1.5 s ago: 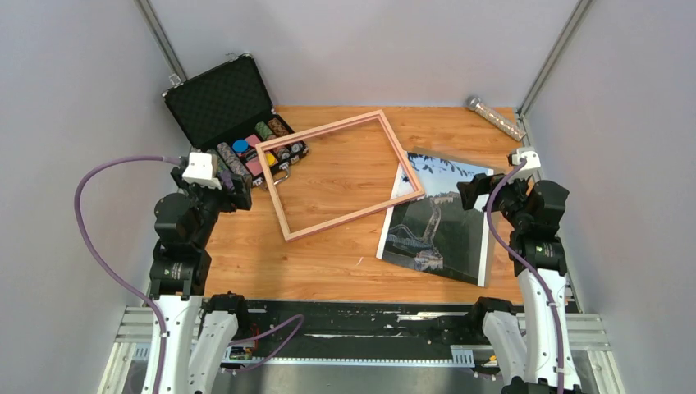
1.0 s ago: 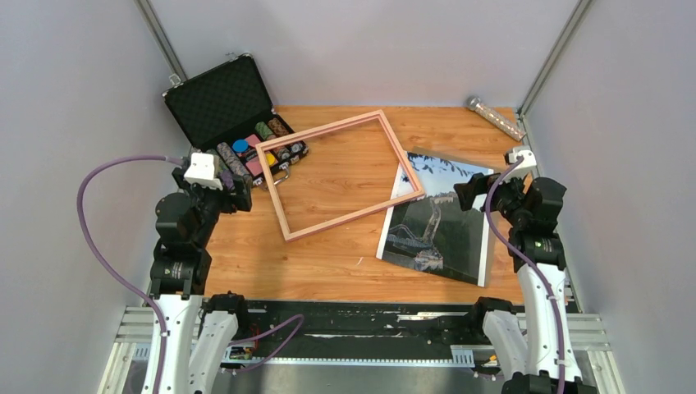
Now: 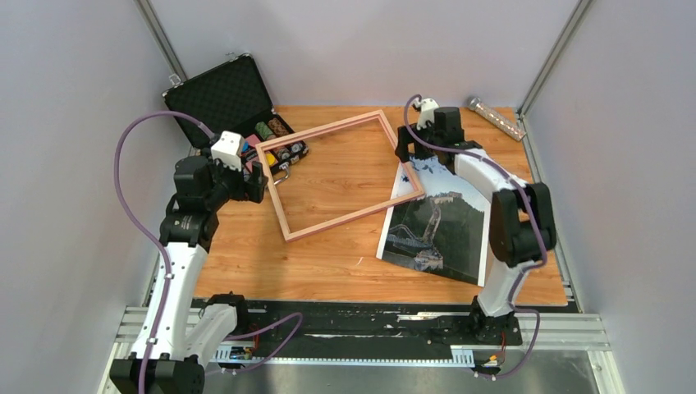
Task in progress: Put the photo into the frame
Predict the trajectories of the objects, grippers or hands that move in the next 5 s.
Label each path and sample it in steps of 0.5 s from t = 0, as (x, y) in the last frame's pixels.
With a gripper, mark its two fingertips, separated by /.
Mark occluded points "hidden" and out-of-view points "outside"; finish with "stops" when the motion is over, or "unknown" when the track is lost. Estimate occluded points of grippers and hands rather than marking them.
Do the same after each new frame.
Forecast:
wooden picture frame: (338, 171) (341, 180) (344, 190) (343, 193) (330, 192) (317, 191) (308, 188) stops
robot's left gripper: (234, 169)/(266, 177) (236, 169)/(267, 178) (235, 169)/(266, 179) (237, 171)/(267, 181) (245, 171)/(273, 181) (248, 167)/(275, 176) (245, 163)/(273, 172) (243, 162)/(271, 171) (276, 158)/(302, 173) (361, 176)/(380, 191) (401, 195)/(419, 206)
robot's right gripper: (397, 152)/(420, 145) (389, 152)/(406, 145) (391, 151)/(394, 150) (385, 149)/(388, 147) (364, 150)/(366, 146) (340, 130)/(341, 125) (331, 132)/(335, 122) (340, 136)/(348, 116) (398, 152)/(423, 134) (470, 188)/(503, 188) (503, 213)/(531, 225)

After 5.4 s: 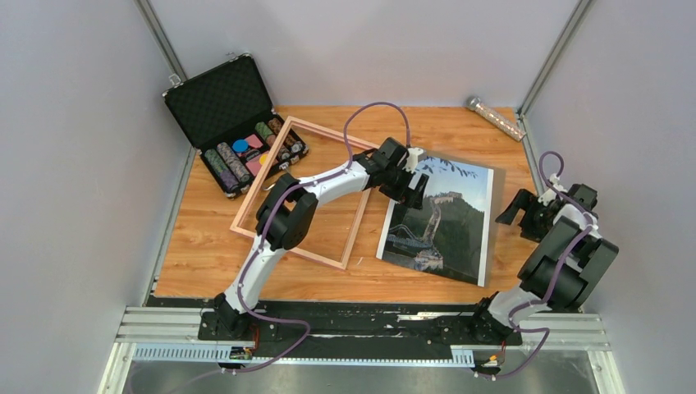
clear plastic sheet: (457, 213) (457, 213) (457, 213) (455, 210) (455, 206) (456, 203) (456, 201) (458, 196) (456, 190) (445, 174) (426, 170)
robot's left gripper: (402, 199)/(422, 209) (406, 196)/(426, 206) (411, 195)/(431, 204) (409, 195)/(428, 204) (408, 195)/(427, 204) (409, 195)/(428, 205) (408, 197)/(427, 207) (404, 182)/(424, 192) (366, 156)/(387, 164) (280, 141)/(307, 147) (250, 153)/(273, 160)
robot's right gripper: (498, 219)/(521, 233) (496, 212)/(514, 227) (495, 207)/(509, 222) (495, 202)/(507, 215) (494, 191)/(501, 203) (489, 196)/(493, 204) (487, 196)/(487, 198) (490, 189)/(490, 189) (491, 178)/(491, 178) (473, 167)/(473, 168) (451, 166)/(451, 166)

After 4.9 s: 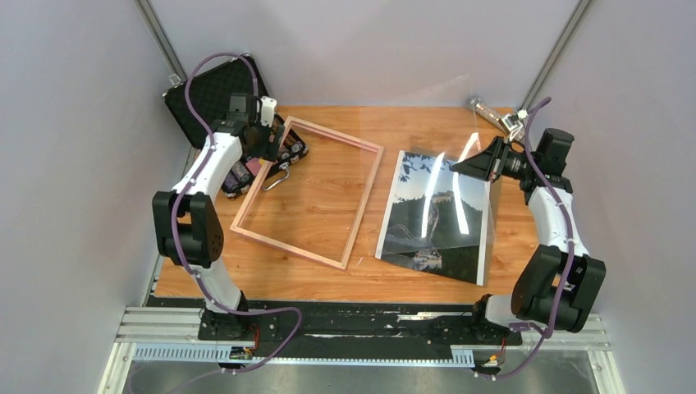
wooden picture frame: (309, 190) (309, 190) (310, 190) (319, 192) (328, 202) (342, 217) (335, 218) (338, 220) (341, 223) (344, 225) (347, 228)
Great Wall photo: (436, 216) (436, 216) (436, 216) (436, 216) (438, 217) (448, 219) (449, 219) (450, 219) stops
clear plastic sheet: (426, 170) (423, 171) (421, 171) (420, 171) (420, 172) (420, 173) (420, 174) (415, 175) (411, 177) stops
robot's left gripper: (249, 150)/(274, 157) (256, 163)/(268, 167) (262, 169)/(269, 171) (270, 177)/(274, 178) (280, 189)/(284, 189) (294, 200)/(298, 201) (285, 198)/(289, 198) (286, 207)/(290, 206) (288, 210)/(292, 210) (290, 214)/(293, 213) (293, 216)/(297, 216)
robot's right gripper: (453, 165)/(453, 166) (449, 168)/(449, 168) (448, 169)/(448, 169) (448, 168)/(448, 168) (448, 169)/(448, 169) (448, 169)/(448, 170) (447, 170)/(447, 170) (444, 171)/(444, 171) (436, 174)/(436, 174) stops

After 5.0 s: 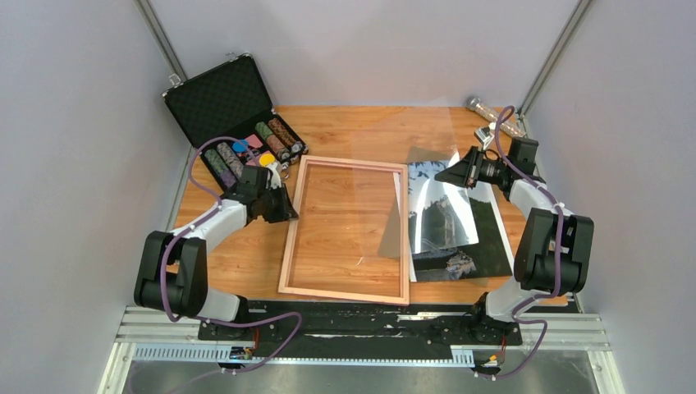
wooden picture frame: (347, 229) (355, 224) stops
clear plastic sheet: (408, 178) (396, 194) (385, 201) (370, 204) (360, 207) (357, 211) stops
robot's left gripper: (293, 217)/(297, 216) (300, 218)/(304, 217) (301, 214)/(316, 210) (297, 197)/(318, 195) (291, 190)/(312, 191) (288, 186)/(310, 189) (289, 190)/(311, 192) (290, 192)/(311, 194) (291, 202)/(312, 203) (293, 205)/(313, 206) (299, 208)/(319, 209)
robot's right gripper: (435, 175)/(435, 175) (423, 192)/(423, 192) (411, 196)/(411, 196) (399, 197)/(399, 197) (388, 198)/(388, 198) (384, 200)/(384, 200) (386, 202)/(386, 202) (386, 202)/(386, 203) (385, 205)/(385, 205) stops

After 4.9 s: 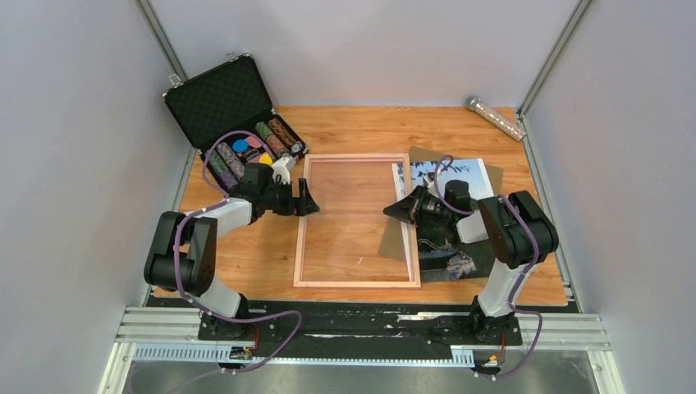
robot's left gripper: (299, 207)/(319, 209) (302, 210)/(321, 211) (301, 210)/(321, 211) (301, 208)/(321, 210) (295, 182)/(317, 187) (299, 179)/(321, 186) (332, 178)/(352, 191) (347, 191)/(365, 210) (353, 197)/(369, 217) stops

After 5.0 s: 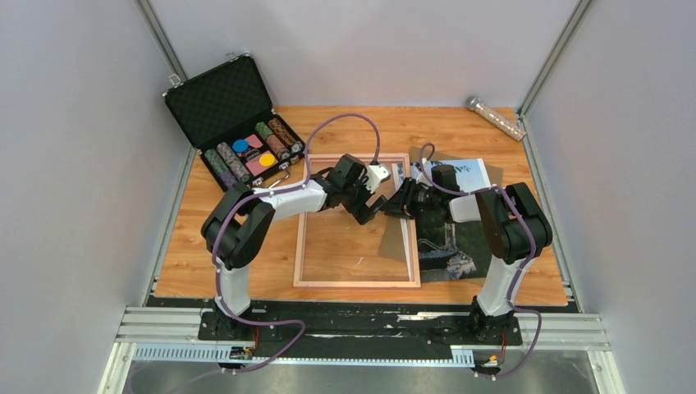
robot's right gripper: (381, 207)/(385, 210) (380, 206)/(385, 210) (381, 206)/(387, 210) (382, 206)/(388, 210) (385, 204)/(392, 208) (388, 202)/(396, 207) (393, 201)/(401, 205) (396, 202)/(404, 206) (399, 200)/(408, 204) (404, 195)/(412, 198) (410, 187)/(420, 188)

